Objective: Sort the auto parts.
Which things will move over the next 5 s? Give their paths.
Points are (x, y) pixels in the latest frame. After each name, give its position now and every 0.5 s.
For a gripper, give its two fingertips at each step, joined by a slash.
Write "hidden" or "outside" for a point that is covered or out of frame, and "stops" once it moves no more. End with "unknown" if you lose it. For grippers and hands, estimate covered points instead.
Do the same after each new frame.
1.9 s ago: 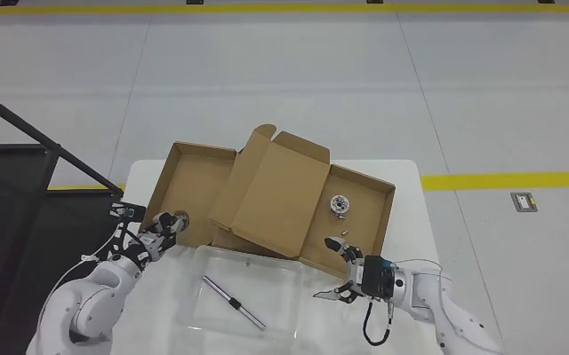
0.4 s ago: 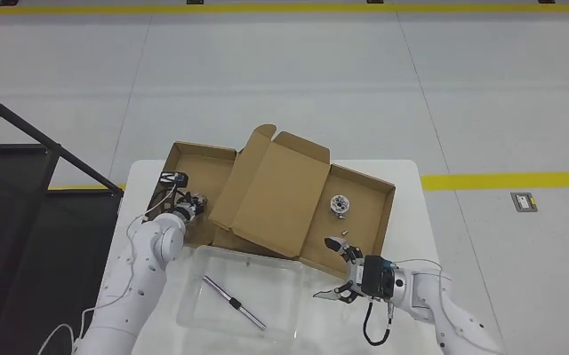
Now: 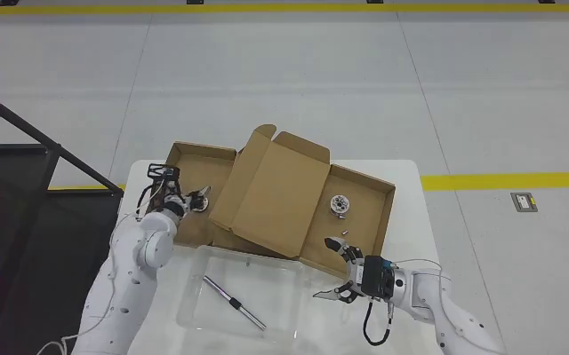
robot's left gripper: (175, 184)/(213, 188) (192, 218)/(233, 253) (198, 245)/(229, 301) (216, 254)/(227, 314) (245, 260)/(238, 319) (244, 263)/(236, 321) (240, 280)/(225, 328) (239, 286)/(225, 322) (239, 291)/(229, 317) (238, 301)/(235, 308) (242, 297)/(240, 302)

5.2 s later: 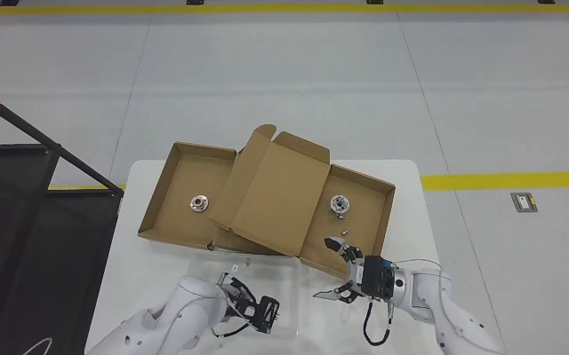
metal shaft with black band: (234, 303) (214, 277) (198, 256) (198, 254) (199, 233) (200, 213) (203, 197) (209, 200) (212, 203) stops
robot's left gripper: (243, 297)/(242, 301) (239, 280)/(238, 285) (200, 250)/(202, 255) (203, 257)/(205, 262) (183, 207)/(187, 210) (194, 189)/(198, 191) (203, 190)/(206, 192) (210, 196)/(214, 197) (203, 195)/(221, 198) (202, 172)/(223, 176) (192, 171)/(217, 180)

